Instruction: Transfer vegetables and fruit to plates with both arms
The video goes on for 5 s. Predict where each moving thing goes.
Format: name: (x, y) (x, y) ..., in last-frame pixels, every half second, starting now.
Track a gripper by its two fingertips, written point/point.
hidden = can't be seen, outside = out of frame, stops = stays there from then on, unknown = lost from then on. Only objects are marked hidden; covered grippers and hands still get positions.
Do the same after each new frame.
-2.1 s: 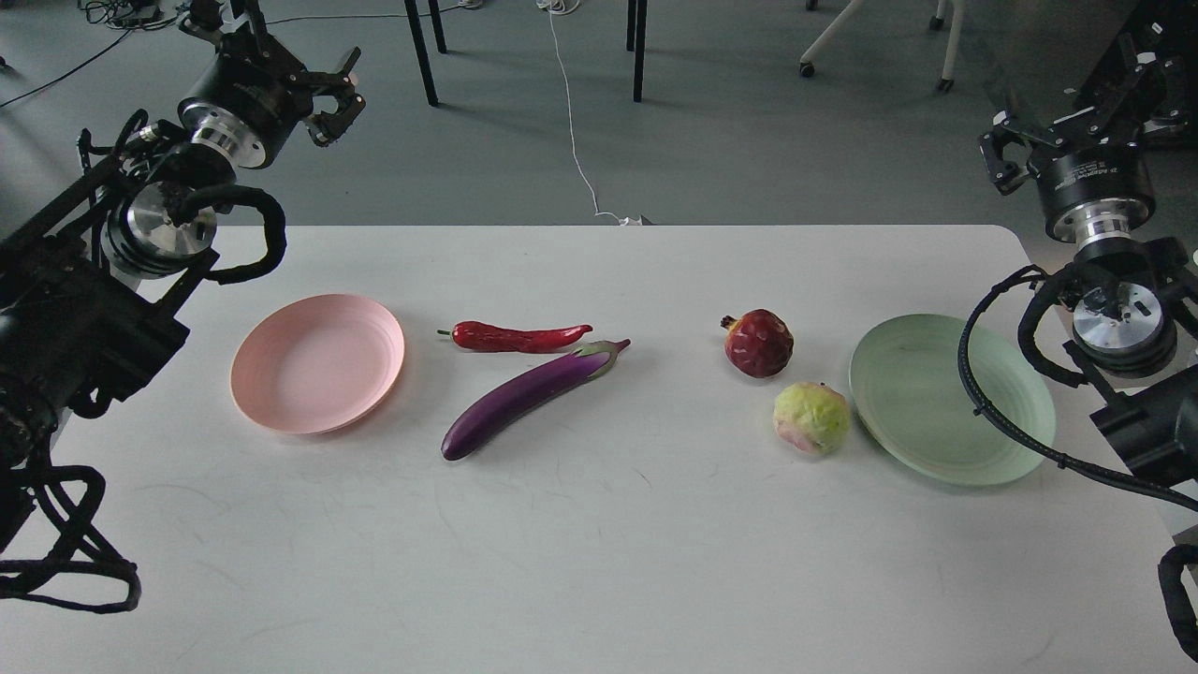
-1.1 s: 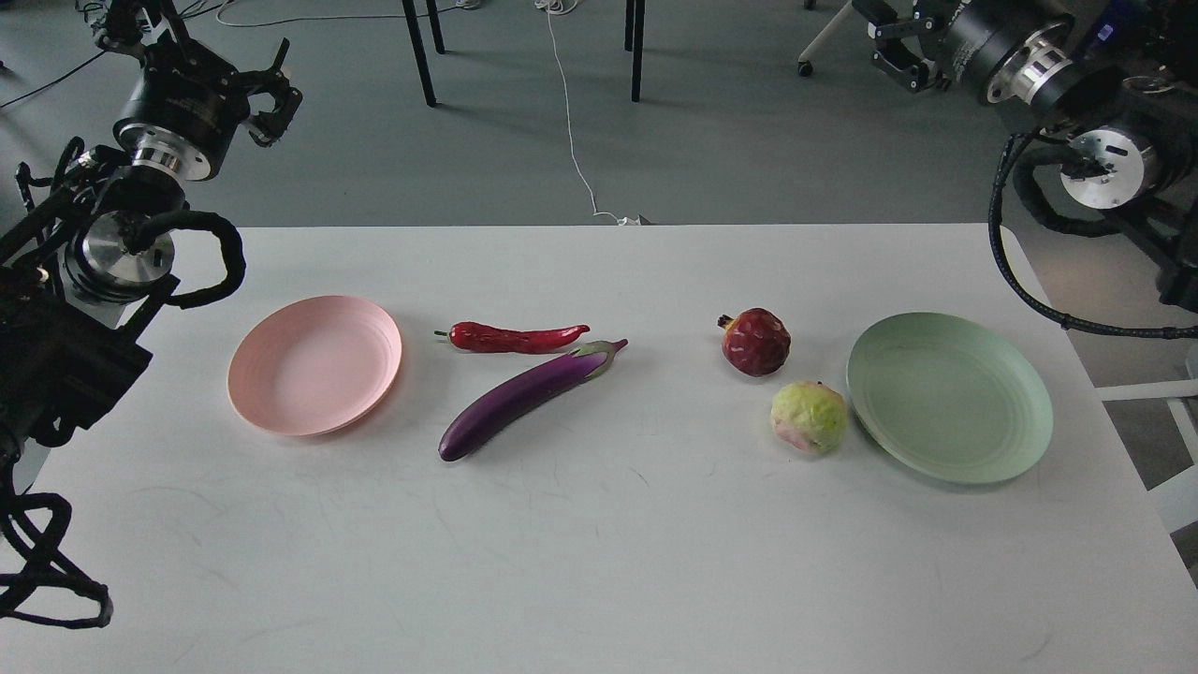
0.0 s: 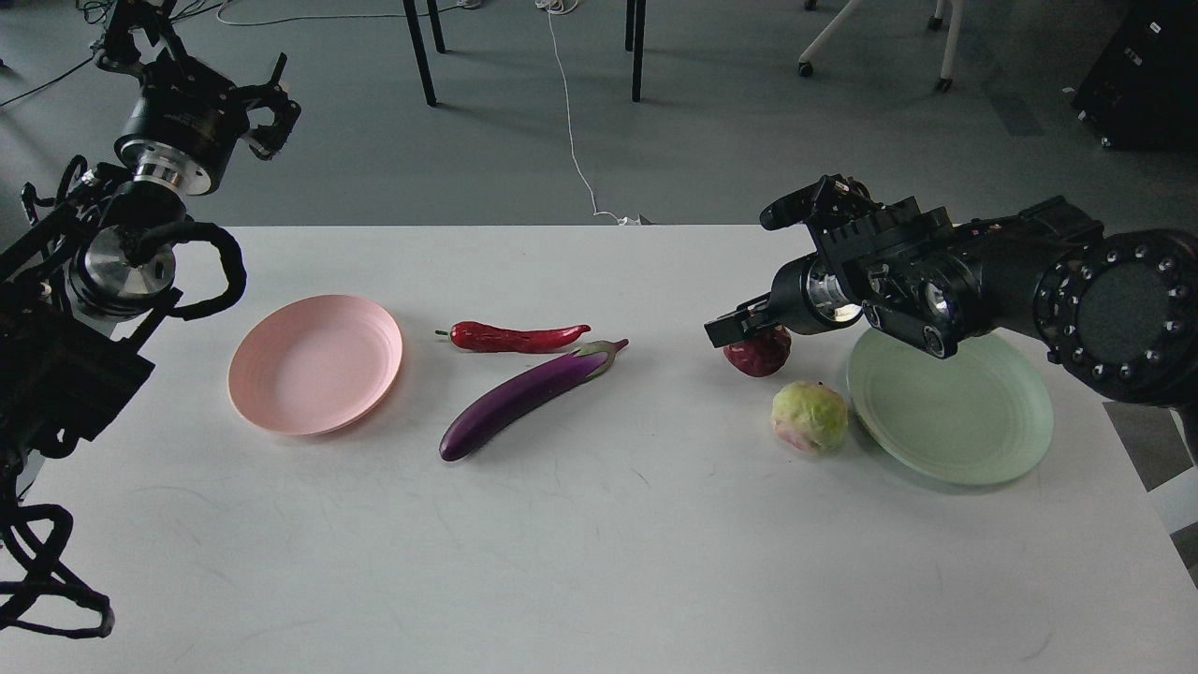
red pomegranate: (756, 343) (750, 335) (883, 296) (986, 353) (959, 360) stops
pale green round fruit: (809, 417) (809, 417) (809, 417) (809, 417) (809, 417) (809, 417) (807, 409) (809, 353) (935, 413) (915, 408) (911, 410)
robot's left gripper: outside/(280, 52) outside/(277, 52) outside/(262, 38) outside/(261, 31) outside/(259, 32) outside/(228, 43) outside/(187, 31) outside/(187, 32) outside/(183, 30) outside/(186, 16) outside
robot's right gripper: (715, 335)/(770, 309) (730, 356)/(761, 340) (848, 279)/(886, 270) (951, 357)/(1018, 352) (874, 279)/(941, 272) (739, 392)/(789, 353) (802, 439)/(831, 408) (801, 362)/(828, 341) (932, 442)/(969, 417) (912, 405)/(970, 382) (917, 97)/(970, 116)

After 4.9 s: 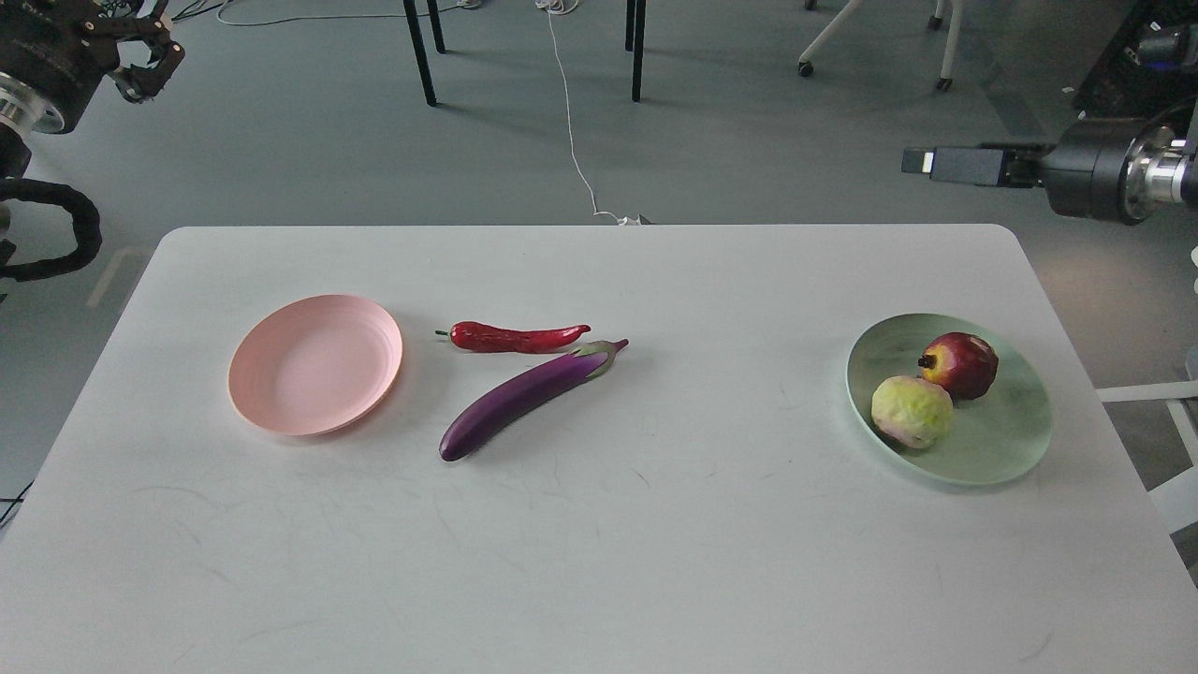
purple eggplant: (528, 395) (528, 395) (528, 395) (528, 395) (474, 378) (332, 344) (287, 350) (286, 362) stops
robot's left gripper: outside outside/(388, 38) (606, 308)/(559, 265) (551, 395)/(529, 363) (522, 400)/(515, 392) (345, 315)/(333, 307) (316, 371)/(270, 346) (409, 266)/(367, 243) (530, 356)/(502, 325) (503, 363)/(480, 331) (500, 358)/(496, 352)
robot's right gripper: (906, 168)/(966, 168) outside/(998, 12) (1141, 23)/(1053, 105) (1140, 134)/(1056, 201) (1162, 113)/(1073, 181) (1175, 92)/(1081, 161) (1187, 90)/(1091, 159) (1192, 98)/(1096, 167) outside/(1133, 180) stops

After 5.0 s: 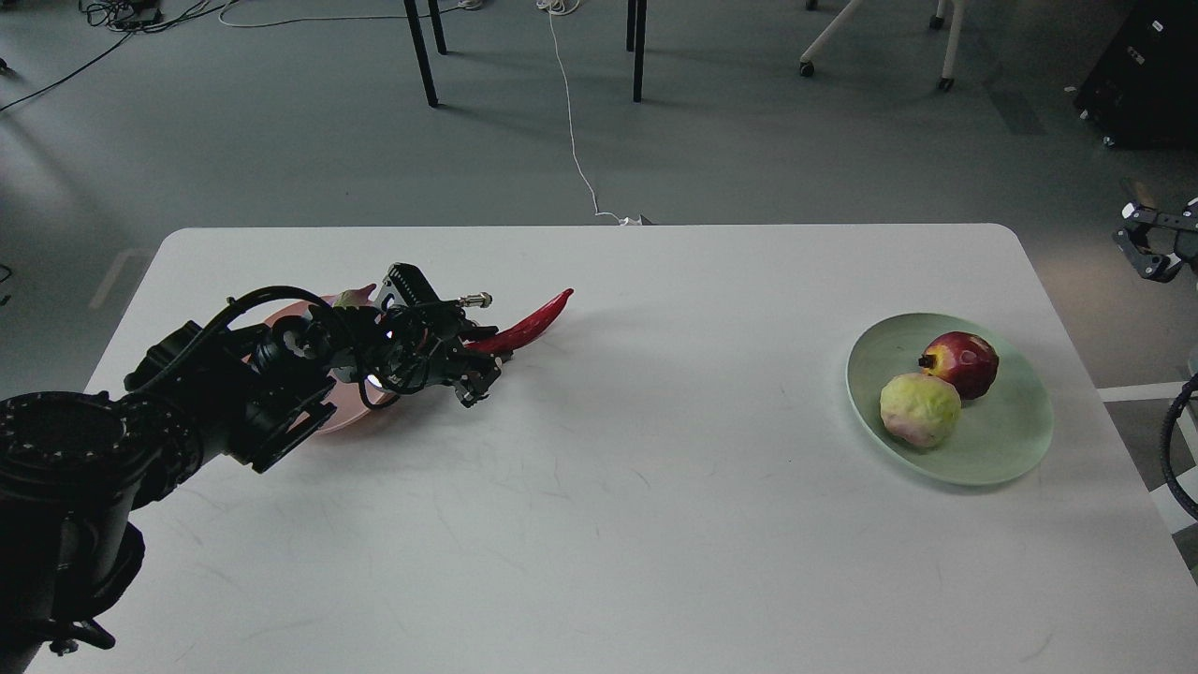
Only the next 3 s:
red chili pepper: (502, 337) (460, 339) (396, 347) (343, 365) (341, 388) stops
robot's left gripper: (500, 358)/(496, 352) (436, 266)/(431, 263) (383, 308)/(377, 305) (346, 400)/(309, 365) (345, 300)/(289, 279) (329, 3)/(344, 83) (281, 24)/(355, 91)
robot's right gripper: outside/(1133, 175) outside/(1141, 174) outside/(1139, 170) outside/(1131, 173) outside/(1151, 154) outside outside/(1106, 105)

